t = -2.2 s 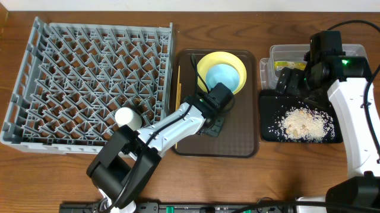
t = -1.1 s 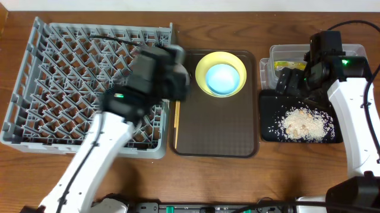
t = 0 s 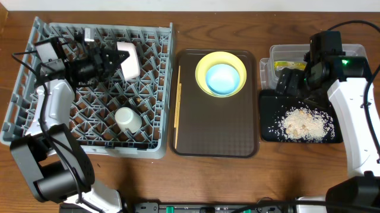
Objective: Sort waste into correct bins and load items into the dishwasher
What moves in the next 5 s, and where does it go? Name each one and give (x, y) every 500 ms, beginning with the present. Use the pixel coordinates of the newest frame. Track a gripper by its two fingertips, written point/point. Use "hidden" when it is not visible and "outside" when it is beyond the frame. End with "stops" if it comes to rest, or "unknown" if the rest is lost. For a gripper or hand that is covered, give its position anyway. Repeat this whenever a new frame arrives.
pink bowl: (128, 60) (124, 62) (119, 64) (116, 72) (115, 79) stops
robot's left gripper: (127, 54)/(127, 54) (120, 56)/(121, 56) (117, 59)/(116, 59) (96, 67)/(96, 59) (83, 74)/(85, 61) (111, 58)/(123, 49) (162, 51)/(185, 50) (171, 38)/(198, 42) (211, 51)/(234, 65) (228, 75)/(246, 86) (224, 83)/(239, 92)
robot's right gripper: (279, 88)/(309, 99) (279, 88)/(309, 99) (279, 88)/(309, 99) (279, 89)/(309, 100) (279, 89)/(309, 101) (285, 89)/(316, 100) (300, 92)/(330, 105) stops

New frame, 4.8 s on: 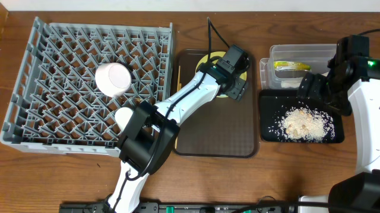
light blue bowl: hidden hidden hidden hidden (205, 80) (194, 56) (171, 37) (154, 36) (144, 44) (134, 52) (133, 53)
yellow plate: (221, 74) (220, 74) (220, 74) (218, 75) (213, 77) stops
robot's left gripper: (227, 80)/(244, 89) (222, 85)/(236, 93) (219, 87)/(228, 92) (220, 88)/(225, 91) (222, 89)/(223, 89) (214, 61)/(215, 62) (178, 33)/(179, 33) (155, 29)/(155, 29) (137, 33)/(137, 31) (112, 40)/(116, 28) (110, 41)/(122, 30)

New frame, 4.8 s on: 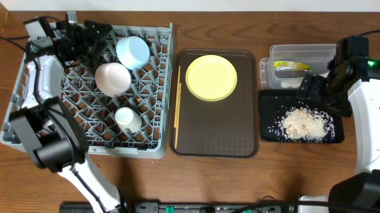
yellow plate: (211, 78) (211, 78) (211, 78) (211, 78) (212, 79) (209, 83) (205, 87) (202, 75) (189, 48) (178, 36) (171, 36)
robot's left gripper: (107, 41)/(112, 28) (141, 47)/(164, 42) (200, 70)/(223, 79) (216, 90)/(236, 103) (222, 97)/(234, 105) (226, 102)/(228, 104) (227, 101)/(228, 101) (230, 81)/(230, 82) (209, 47)/(210, 47) (170, 13)/(171, 13) (170, 17)/(171, 17)

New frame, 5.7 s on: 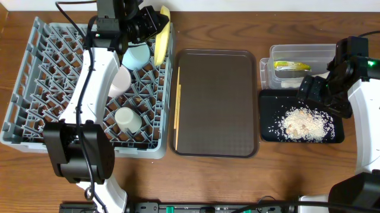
yellow plate: (162, 36) (159, 45) (156, 55) (163, 54) stops
robot's left gripper: (167, 18)/(167, 17) (157, 27)/(158, 26) (135, 34)/(151, 26) (125, 45)/(147, 37) (166, 88)/(189, 88) (184, 106)/(205, 107) (184, 110)/(204, 110) (183, 112)/(202, 111) (181, 104)/(202, 103) (182, 106)/(201, 105) (182, 110)/(201, 109)

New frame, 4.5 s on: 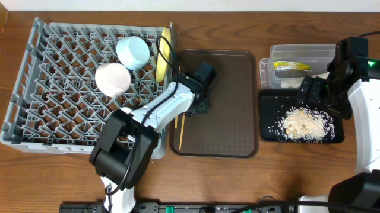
wooden chopstick: (183, 117) (182, 117) (185, 118) (192, 118) (195, 118) (195, 118) (192, 117) (174, 111) (153, 103) (150, 96) (153, 101)
robot's left gripper: (182, 106)/(201, 105) (182, 110)/(201, 109) (187, 112)/(202, 111) (194, 112)/(201, 112) (197, 112)/(201, 112) (198, 113)/(199, 113) (196, 110)/(197, 110) (172, 100)/(173, 100) (151, 87)/(153, 87) (151, 80)/(153, 80) (150, 80)/(154, 80)

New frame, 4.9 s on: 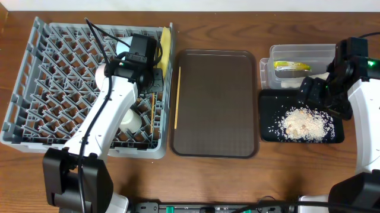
wooden chopstick: (178, 98) (178, 98) (178, 98) (178, 98) (177, 98) (177, 98) (178, 98) (179, 99) (186, 101) (192, 101) (193, 101)
robot's left gripper: (150, 80)/(154, 80) (155, 81)/(164, 81) (181, 96)/(194, 97) (182, 106)/(194, 105) (181, 107)/(193, 107) (177, 100)/(191, 100) (177, 105)/(190, 104) (179, 106)/(191, 106) (189, 110)/(200, 111) (189, 111)/(200, 110) (197, 111)/(200, 110)

